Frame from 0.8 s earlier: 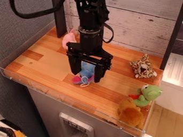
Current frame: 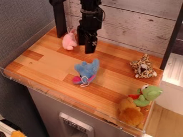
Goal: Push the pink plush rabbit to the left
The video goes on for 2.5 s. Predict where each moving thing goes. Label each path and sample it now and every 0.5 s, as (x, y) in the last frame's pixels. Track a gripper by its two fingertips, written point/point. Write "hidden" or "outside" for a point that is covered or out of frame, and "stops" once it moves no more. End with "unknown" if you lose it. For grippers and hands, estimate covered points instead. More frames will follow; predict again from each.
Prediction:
pink plush rabbit: (69, 40) (64, 41) (53, 41) (49, 40) (51, 39) (52, 38)
black robot gripper: (82, 45)/(90, 53) (71, 37)/(77, 44) (65, 40)/(73, 46) (64, 42)/(72, 48) (67, 42)/(72, 46) (70, 43)/(73, 45)

